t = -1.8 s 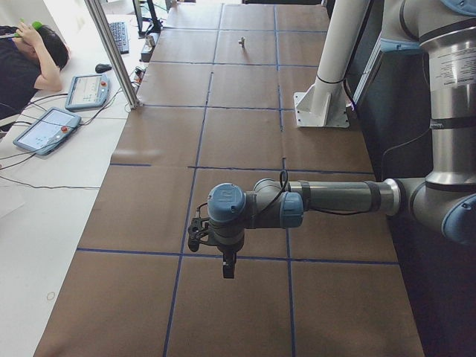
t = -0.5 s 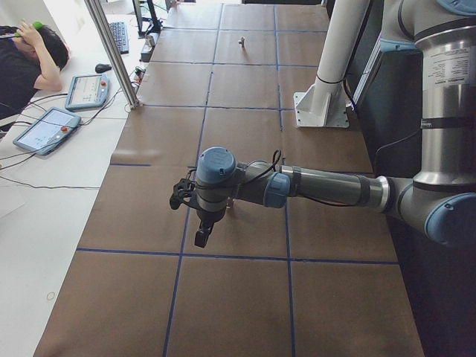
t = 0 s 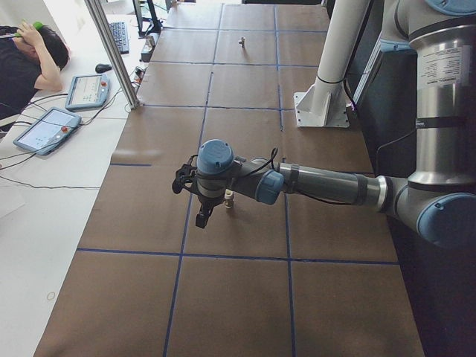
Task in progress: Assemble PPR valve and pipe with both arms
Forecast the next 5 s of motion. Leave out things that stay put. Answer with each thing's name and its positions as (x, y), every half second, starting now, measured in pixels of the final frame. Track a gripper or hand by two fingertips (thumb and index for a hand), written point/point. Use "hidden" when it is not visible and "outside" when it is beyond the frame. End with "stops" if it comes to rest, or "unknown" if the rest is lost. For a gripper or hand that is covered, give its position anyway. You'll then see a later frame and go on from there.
white and brass PPR valve: (229, 199) (229, 199) (229, 199) (229, 198) (228, 197) (226, 190) (224, 168) (229, 143) (235, 117) (238, 101) (239, 101)
robot's left gripper: (210, 213)/(217, 191) (221, 202)/(224, 183) (226, 201)/(229, 182) (228, 202)/(230, 183) (229, 199)/(230, 190) (228, 194)/(229, 187) (222, 159)/(222, 153) (234, 118)/(233, 113) (237, 101)/(236, 97) (241, 99)/(239, 95) (242, 100)/(241, 96)

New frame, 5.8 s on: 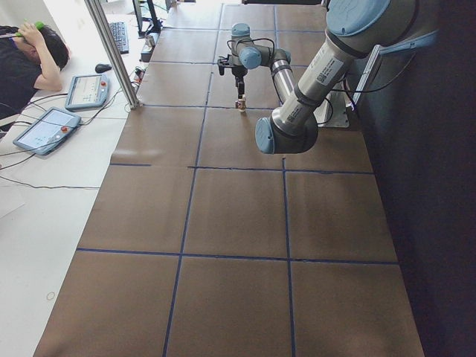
robot's left gripper: (242, 98)/(239, 87) (229, 115)/(232, 102) (202, 156)/(213, 141) (195, 223)/(208, 202) (218, 270)/(227, 243) (222, 272)/(228, 245) (220, 266)/(226, 239) stops
robot's right gripper: (247, 4)/outside (245, 4)/outside (241, 6)/(239, 1) (233, 14)/(233, 9) (234, 22)/(235, 16) (239, 25)/(240, 19) (244, 29)/(246, 22) (241, 40)/(244, 33) (243, 43)/(245, 36) (243, 44)/(245, 37) (243, 42)/(244, 40)

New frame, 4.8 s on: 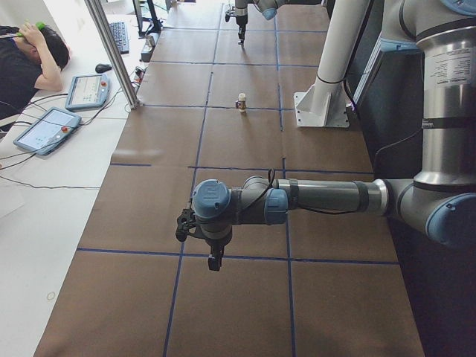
small metal pipe fitting: (242, 42) (235, 40) (230, 40) (228, 47) (227, 59) (228, 73) (233, 81) (237, 89) (239, 90) stops
robot's right gripper: (244, 43)/(245, 40) (240, 40)/(240, 37) (229, 38)/(231, 36) (227, 46)/(230, 43) (229, 59)/(232, 57) (227, 76)/(231, 75) (232, 89)/(236, 86) (237, 90)/(241, 88) (238, 89)/(243, 86) (240, 90)/(244, 87) (242, 91)/(246, 89)

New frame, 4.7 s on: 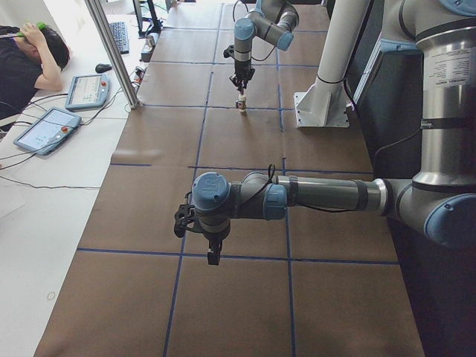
hand on the left: (19, 32)/(25, 23) (16, 32)/(21, 22) (10, 32)/(15, 25) (2, 32)/(10, 32) (2, 31)/(10, 31) (2, 30)/(9, 30) (2, 28)/(9, 28) (1, 28)/(8, 28) outside outside outside
robot's right gripper: (241, 90)/(245, 88) (242, 91)/(246, 89) (243, 91)/(247, 89) (244, 93)/(248, 90) (242, 94)/(250, 89) (239, 93)/(252, 85) (225, 79)/(236, 70) (211, 45)/(217, 36) (217, 10)/(217, 2) outside outside

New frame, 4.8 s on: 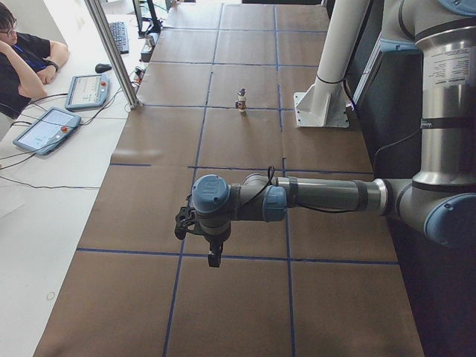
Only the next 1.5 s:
robot's left gripper: (219, 261)/(223, 234) (222, 263)/(226, 236) (230, 268)/(232, 240) (230, 268)/(233, 240)

